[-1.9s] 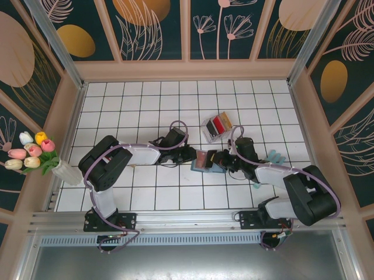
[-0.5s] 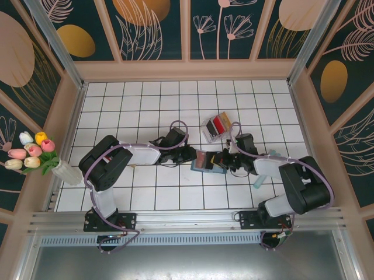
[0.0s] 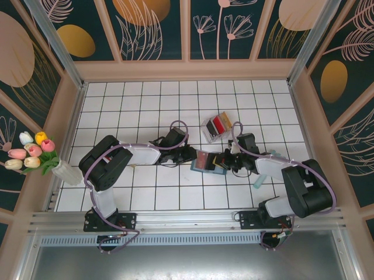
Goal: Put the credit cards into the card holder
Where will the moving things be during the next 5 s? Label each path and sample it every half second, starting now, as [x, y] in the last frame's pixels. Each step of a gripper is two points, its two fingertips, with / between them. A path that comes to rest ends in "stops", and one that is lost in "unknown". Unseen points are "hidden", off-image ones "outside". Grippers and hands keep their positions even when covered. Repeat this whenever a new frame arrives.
black credit card: [211, 162] [209, 161] [205, 160] stops
robot's left gripper: [193, 158]/[196, 157] [192, 158]/[196, 157] [192, 157]/[196, 156] [192, 157]/[196, 156] [192, 157]/[196, 156] [192, 157]/[195, 156] [192, 157]/[196, 156] [192, 158]/[199, 156] [195, 158]/[202, 156] [195, 156]/[202, 154] [201, 154]/[203, 154]
robot's right gripper: [214, 162]/[214, 162] [213, 162]/[213, 162] [208, 161]/[208, 161] [210, 160]/[212, 161] [207, 161]/[207, 161] [215, 159]/[218, 160] [223, 161]/[226, 162] [224, 156]/[234, 159] [223, 162]/[231, 164] [225, 161]/[229, 162] [222, 159]/[226, 161]

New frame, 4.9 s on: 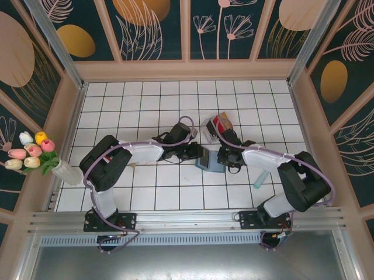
blue card holder wallet: [210, 160] [205, 158] [199, 156] [198, 157] [201, 158] [204, 160] stops
robot's left gripper: [201, 155]/[204, 154] [191, 149]/[193, 149] [188, 149]/[190, 149] [189, 148]/[191, 148] [200, 152]/[207, 153] [204, 156]/[214, 156] [190, 148]/[199, 147] [190, 158]/[198, 157] [192, 158]/[199, 157] stops
robot's right gripper: [222, 159]/[226, 161] [218, 158]/[225, 160] [217, 158]/[225, 160] [218, 157]/[218, 157] [219, 156]/[219, 156] [220, 156]/[220, 156] [219, 155]/[219, 155] [218, 155]/[219, 155] [211, 152]/[212, 153] [211, 145]/[218, 147] [220, 149]/[222, 150]

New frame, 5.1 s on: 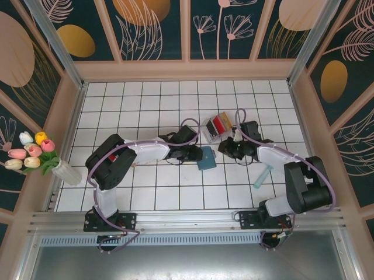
robot's right gripper: [218, 149]/[220, 150] [213, 152]/[215, 153] [210, 154]/[212, 155] [207, 155]/[209, 155] [208, 151]/[211, 152] [209, 150]/[211, 151] [210, 149]/[213, 150] [208, 155]/[211, 156] [207, 155]/[210, 156] [206, 155]/[208, 155] [209, 151]/[211, 151]

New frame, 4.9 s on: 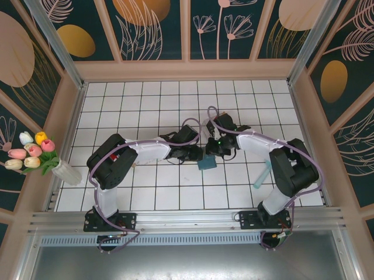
robot's left gripper: [194, 157]/[200, 157] [194, 157]/[200, 157] [195, 157]/[200, 157] [195, 157]/[200, 157] [195, 157]/[200, 157] [195, 157]/[200, 156] [194, 156]/[200, 156] [191, 153]/[197, 154] [133, 124]/[153, 119] [96, 137]/[116, 130] [95, 132]/[116, 126]
robot's right gripper: [208, 152]/[210, 153] [208, 154]/[210, 155] [208, 156]/[210, 156] [206, 156]/[208, 156] [207, 157]/[209, 157] [206, 152]/[208, 152] [206, 155]/[208, 155] [210, 145]/[214, 145] [266, 123]/[282, 129] [259, 128]/[275, 130] [253, 128]/[268, 129]

